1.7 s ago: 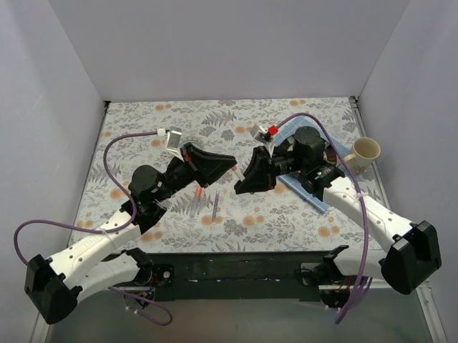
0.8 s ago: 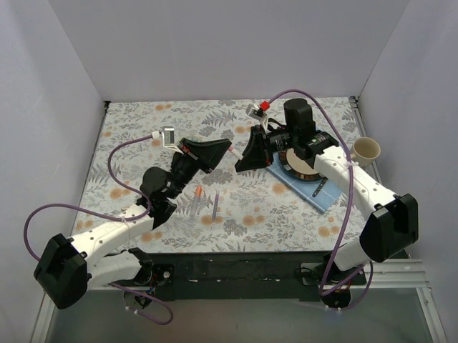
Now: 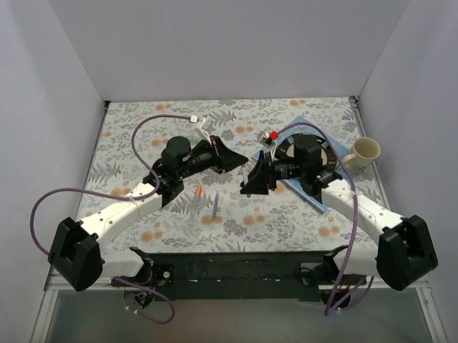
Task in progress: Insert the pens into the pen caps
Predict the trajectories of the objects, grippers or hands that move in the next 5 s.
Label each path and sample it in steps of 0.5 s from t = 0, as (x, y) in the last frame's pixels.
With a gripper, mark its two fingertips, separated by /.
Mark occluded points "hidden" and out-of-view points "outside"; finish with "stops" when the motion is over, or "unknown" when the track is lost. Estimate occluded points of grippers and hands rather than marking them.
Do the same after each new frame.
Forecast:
white pen with pink cap: (245, 179) (232, 191) (228, 203) (228, 208) stops
white pen with yellow tip: hidden hidden hidden hidden hidden hidden hidden hidden (190, 174) (207, 175) (210, 175)
robot's left gripper: (245, 157)/(247, 157) (230, 168)/(232, 169) (232, 188)/(235, 188) (215, 180)/(226, 179) (150, 174)/(161, 156) (139, 216)/(144, 199) (139, 219)/(142, 208) (141, 212)/(142, 210) (191, 180)/(192, 178) (211, 183)/(212, 182) (213, 181)/(214, 181)
robot's right gripper: (240, 190)/(240, 184) (251, 201)/(259, 189) (252, 201)/(261, 190) (253, 201)/(262, 191) (252, 200)/(261, 191) (250, 201)/(260, 192) (250, 201)/(259, 192) (248, 200)/(256, 192) (228, 196)/(236, 190) (210, 192)/(216, 186) (209, 190)/(209, 189)

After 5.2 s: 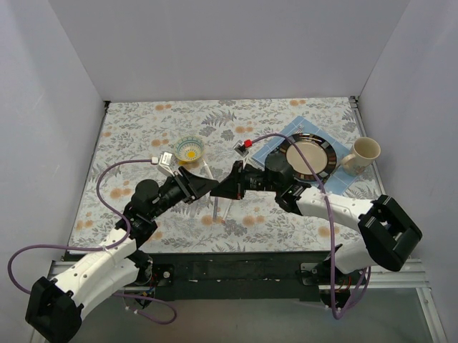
white pen with yellow tip: (210, 175) (218, 195) (218, 198) (219, 197) (226, 191) (235, 185) (238, 184) stops
robot's left gripper: (213, 184)/(218, 181) (213, 178)/(220, 176) (217, 178)/(219, 178) (218, 179)/(220, 179) (179, 142)/(197, 140) (159, 154)/(160, 153) (165, 158)/(166, 157) (171, 158)/(172, 157) (181, 166)/(182, 165) (185, 172)/(186, 171) (181, 171)/(186, 168)
robot's right gripper: (210, 192)/(211, 191) (216, 204)/(216, 204) (216, 207)/(218, 201) (213, 202)/(213, 202) (225, 202)/(226, 201) (235, 196)/(235, 195) (238, 196)/(238, 195) stops

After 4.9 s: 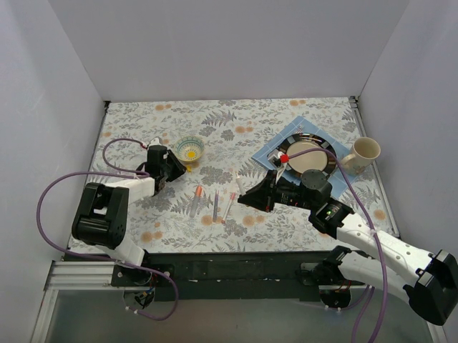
white pen with yellow tip: (240, 184) (240, 184) (240, 185) (239, 186) (229, 194) (217, 200) (214, 196) (213, 192) (225, 195) (247, 182) (277, 159)
yellow pen cap: (188, 169) hidden hidden hidden (198, 179) (207, 174) (212, 172) (212, 172) (248, 206) (269, 227) (269, 227)
purple pen: (215, 206) (215, 206) (215, 206) (215, 206) (215, 206) (215, 206) (215, 206) (215, 206) (207, 206) (203, 207) hidden
robot's left gripper: (181, 170)/(185, 168) (184, 170)/(190, 167) (187, 168)/(189, 167) (179, 184)/(182, 183) (185, 178)/(187, 177) (207, 172)/(208, 171) (209, 170)/(211, 169) (209, 170)/(210, 169) (207, 170)/(208, 170) (216, 183)/(222, 183) (257, 215)/(262, 222)
robot's right gripper: (238, 198)/(239, 197) (239, 197)/(239, 196) (239, 196)/(239, 196) (239, 197)/(239, 196) (231, 206)/(231, 206) (215, 210)/(215, 209) (211, 206)/(212, 206) (212, 203)/(212, 202) (217, 211)/(218, 211) (246, 195)/(246, 195) (272, 166)/(273, 166)

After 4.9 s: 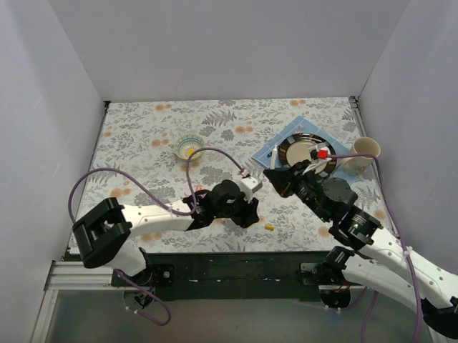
white pen with yellow tip: (273, 159) (287, 160) (298, 160) (304, 161) (305, 161) (304, 161) (297, 163) (276, 177) (268, 193) (280, 182) (290, 177)
yellow pen cap: (269, 227) (270, 228) hidden hidden hidden hidden hidden (245, 189) stops
robot's left gripper: (252, 212)/(258, 218) (265, 217)/(267, 228) (269, 222)/(269, 233) (275, 227)/(275, 232) (272, 224)/(273, 231) (270, 226)/(270, 229) (257, 216)/(257, 218) (241, 185)/(242, 185) (236, 169)/(241, 170) (240, 173)/(248, 176) (242, 184)/(249, 186)
robot's right gripper: (266, 170)/(267, 169) (282, 169)/(283, 168) (288, 169)/(289, 169) (293, 169)/(294, 169) (293, 170)/(294, 169) (293, 170)/(294, 169) (286, 172)/(287, 172) (269, 188)/(270, 188) (263, 202)/(263, 202) (276, 189)/(277, 188) (282, 186)/(283, 186)

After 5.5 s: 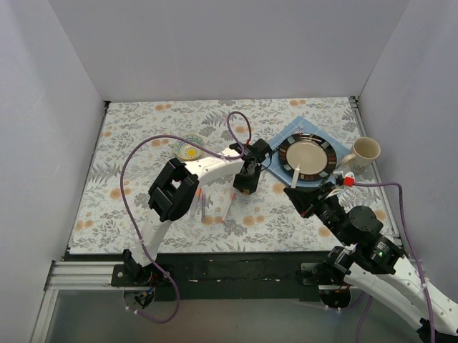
white pen with yellow tip: (295, 178) (296, 180) (297, 180) (275, 198) (258, 203) (251, 201) (250, 195) (250, 192) (251, 192) (251, 190) (248, 192)
yellow pen cap: (246, 191) (246, 191) (246, 191) (234, 192) (244, 177) (250, 171) (250, 173) (250, 175) (250, 175) (250, 176) (244, 178)
robot's left gripper: (241, 190)/(249, 192) (241, 191)/(248, 192) (244, 191)/(246, 191) (237, 193)/(239, 193) (243, 179)/(245, 178) (250, 171)/(252, 171) (250, 176)/(252, 176) (250, 178)/(252, 178) (251, 180)/(253, 180) (252, 180)/(253, 181) (257, 191)/(259, 196)
robot's right gripper: (286, 187)/(287, 187) (287, 189)/(288, 189) (288, 190)/(289, 189) (270, 200)/(271, 200) (253, 214)/(254, 214) (247, 213)/(248, 212) (246, 208)/(246, 207) (246, 206)/(247, 205) (247, 206)/(248, 206) (247, 202)/(248, 202) (242, 203)/(243, 202)

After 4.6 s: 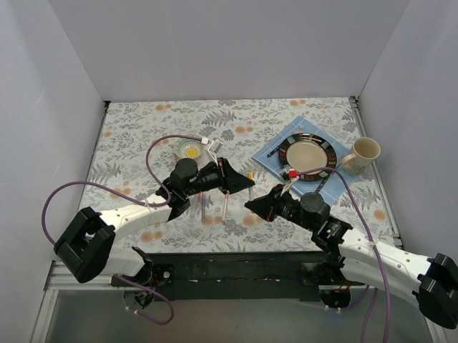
white pen with yellow tip: (251, 190) (247, 192) (246, 194) (245, 195) (246, 196) (245, 196) (243, 195) (242, 193) (242, 187) (243, 181) (221, 178)
yellow pen cap: (250, 176) (243, 179) (243, 179) (242, 179) hidden hidden hidden hidden hidden hidden (215, 163)
robot's left gripper: (253, 182)/(255, 183) (256, 191)/(259, 196) (252, 188)/(255, 198) (251, 177)/(256, 186) (251, 174)/(256, 182) (254, 179)/(254, 181) (252, 175)/(253, 177) (250, 177)/(250, 179) (248, 173)/(249, 174) (249, 165)/(250, 166) (229, 160)/(231, 160)
robot's right gripper: (246, 202)/(247, 202) (242, 204)/(242, 203) (242, 204)/(242, 203) (241, 207)/(241, 206) (242, 208)/(242, 207) (241, 210)/(242, 208) (236, 203)/(237, 202) (241, 204)/(242, 203) (241, 200)/(241, 199) (243, 192)/(243, 191) (254, 197)/(257, 183)

